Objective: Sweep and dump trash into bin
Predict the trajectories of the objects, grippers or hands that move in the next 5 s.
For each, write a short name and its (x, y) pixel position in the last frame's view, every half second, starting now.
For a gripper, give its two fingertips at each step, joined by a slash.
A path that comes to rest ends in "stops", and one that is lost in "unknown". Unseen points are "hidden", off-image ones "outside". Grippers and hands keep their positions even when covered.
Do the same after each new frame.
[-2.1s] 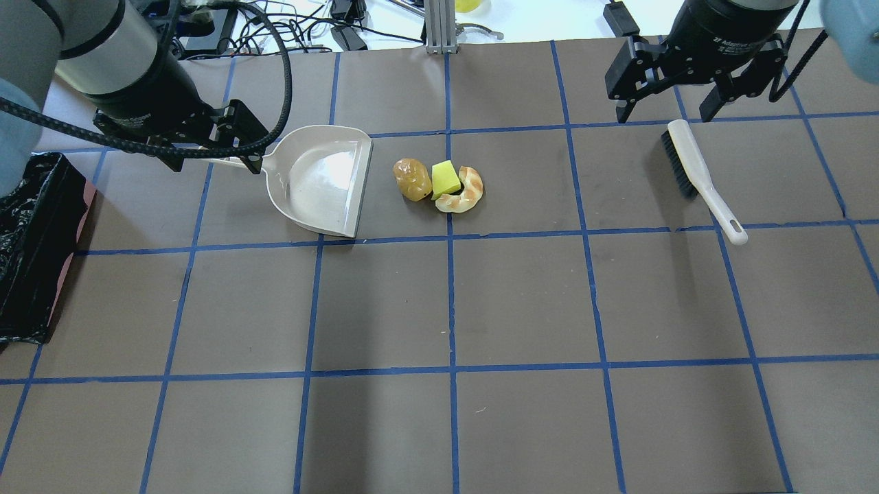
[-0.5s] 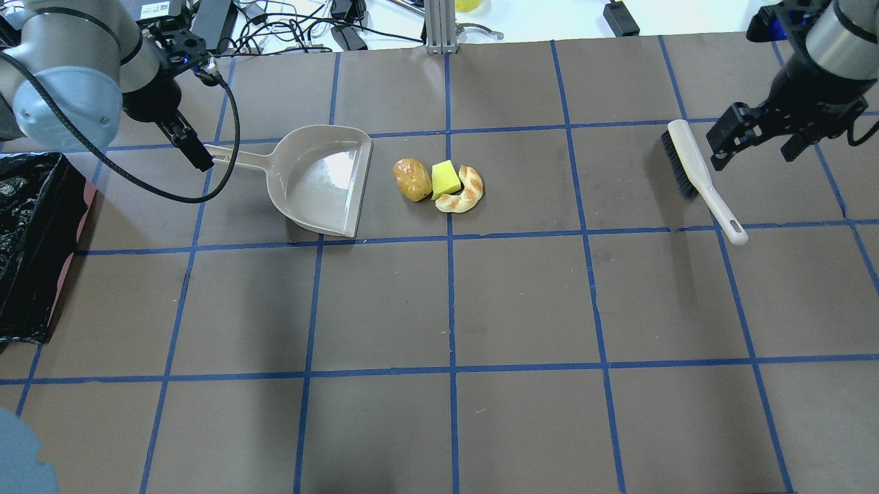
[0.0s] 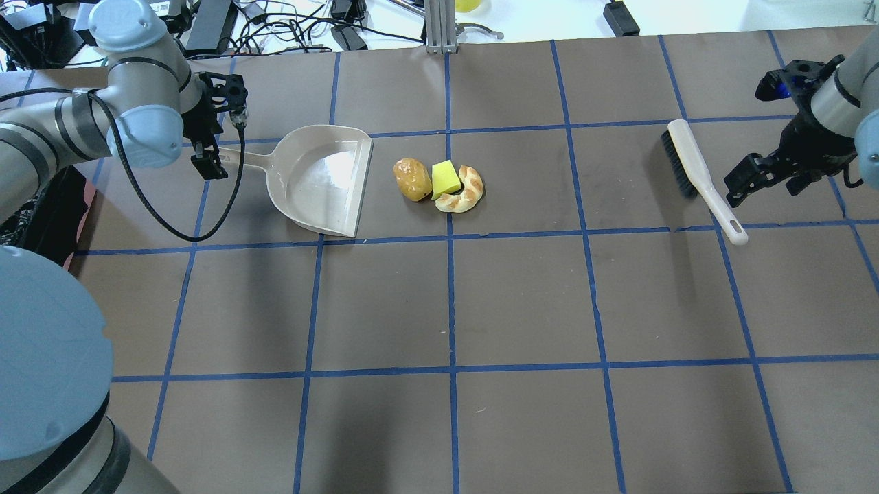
beige dustpan: (312, 177) (312, 177) (314, 172) (317, 165) (320, 161) stops
white hand brush with black bristles: (698, 174) (698, 174) (698, 174) (698, 174) (695, 173) (678, 162) (661, 151) (584, 167) (527, 186) (480, 199) (434, 191)
brown potato-like lump: (412, 178) (412, 178) (412, 178) (412, 178) (412, 178) (412, 178) (412, 178) (412, 178) (412, 178) (410, 178) (381, 176)
yellow sponge piece: (445, 178) (445, 178) (445, 178) (445, 178) (445, 178) (445, 178) (445, 178) (445, 178) (445, 178) (441, 178) (408, 170)
robot's left gripper: (219, 137)/(223, 178) (231, 143)/(228, 182) (237, 156)/(236, 177) (239, 162)/(239, 166) (247, 162)/(246, 166) (246, 164)/(245, 168) (247, 164)/(246, 168) stops
robot's right gripper: (732, 203)/(788, 193) (719, 217)/(769, 207) (710, 228)/(758, 219) (705, 231)/(749, 224) (714, 229)/(735, 226) (718, 224)/(731, 222) (673, 205)/(687, 205) (579, 219)/(594, 221) (513, 246)/(527, 249) (464, 266)/(479, 270) (414, 243)/(428, 248)

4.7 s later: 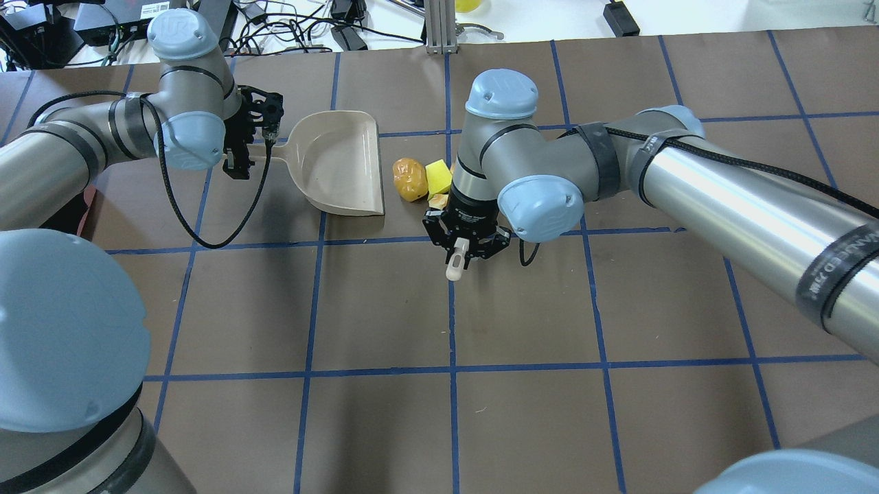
beige dustpan: (327, 161) (327, 161) (327, 161) (326, 161) (325, 161) (326, 161) (327, 160) (326, 155) (324, 146) (301, 123) (230, 85)
white hand brush with black bristles: (467, 200) (417, 187) (368, 174) (337, 176) (356, 161) (417, 136) (526, 119) (638, 133) (692, 147) (703, 156) (702, 162)
brown potato-like lump: (409, 178) (366, 175) (326, 171) (312, 169) (312, 170) (313, 170) (314, 170) (312, 168) (310, 161) (287, 139) (215, 101)
yellow sponge piece: (438, 177) (393, 166) (352, 156) hidden (335, 150) (337, 151) (338, 151) (335, 148) (332, 140) (308, 117) (237, 77)
croissant: (452, 191) hidden hidden hidden hidden (356, 163) (356, 162) (354, 159) (351, 150) (328, 125) (260, 84)
robot's left gripper: (252, 165)/(252, 169) (252, 166)/(252, 170) (252, 165)/(252, 169) (252, 163)/(252, 167) (252, 162)/(252, 166) (253, 163)/(253, 166) (256, 161)/(256, 165) (253, 160)/(253, 164) (254, 161)/(255, 165) (233, 149)/(234, 153) (159, 113)/(160, 117)
robot's right gripper: (449, 261)/(463, 265) (396, 237)/(409, 242) (344, 233)/(357, 239) (307, 232)/(321, 238) (326, 221)/(340, 228) (387, 204)/(401, 211) (515, 186)/(531, 189) (646, 193)/(662, 194) (709, 203)/(724, 203) (714, 211)/(729, 211) (711, 215)/(726, 216)

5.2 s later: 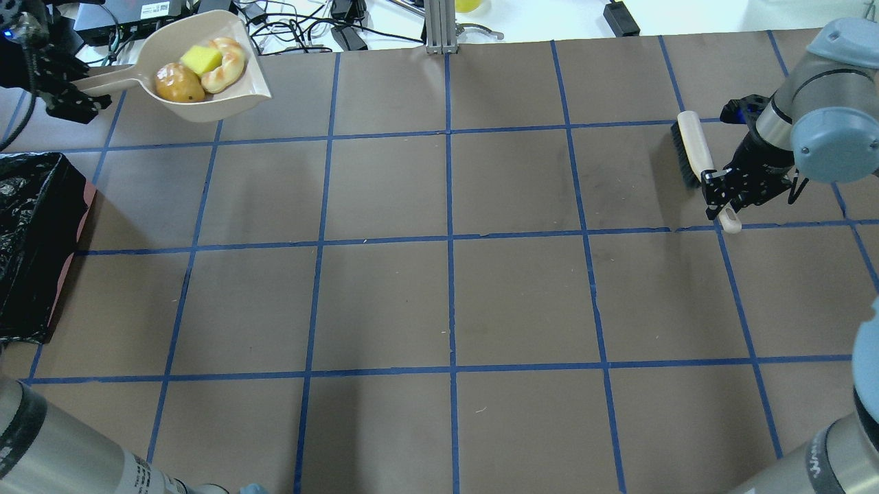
beige dustpan: (194, 69) (88, 89) hidden hidden hidden hidden hidden hidden hidden (75, 123) (194, 106)
brown potato-like lump: (179, 84) (76, 108) hidden hidden hidden hidden hidden hidden hidden hidden hidden
yellow sponge piece: (200, 59) (99, 81) hidden hidden hidden hidden hidden (11, 226) (11, 226) (11, 226) hidden
croissant: (225, 66) (106, 95) (6, 141) hidden hidden hidden (1, 227) (1, 251) (1, 261) (1, 261) hidden
robot's left gripper: (112, 106)/(113, 110) outside outside outside outside outside outside outside outside outside (121, 88)/(120, 92)
robot's right gripper: (710, 217)/(725, 218) (709, 219)/(723, 219) (703, 219)/(726, 220) (702, 203)/(754, 204) (743, 177)/(808, 178) (758, 157)/(829, 159) (738, 150)/(813, 151) (660, 150)/(732, 140) (645, 162)/(717, 149) (645, 165)/(721, 156) (644, 170)/(720, 163)

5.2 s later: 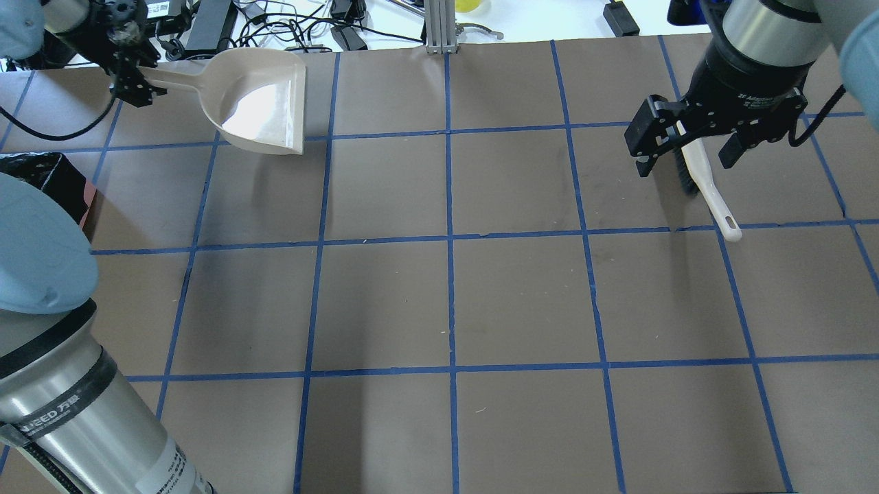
beige dustpan: (246, 99) (283, 122) (305, 142) (310, 160) (314, 167) stops
robot's left gripper: (171, 97)/(170, 101) (225, 130)/(224, 134) (238, 140)/(237, 144) (239, 158)/(239, 162) (247, 162)/(245, 173) (238, 97)/(236, 134) (248, 57)/(272, 88) (270, 61)/(328, 82) (263, 124)/(335, 132) (260, 170)/(330, 177) (257, 182)/(327, 189)

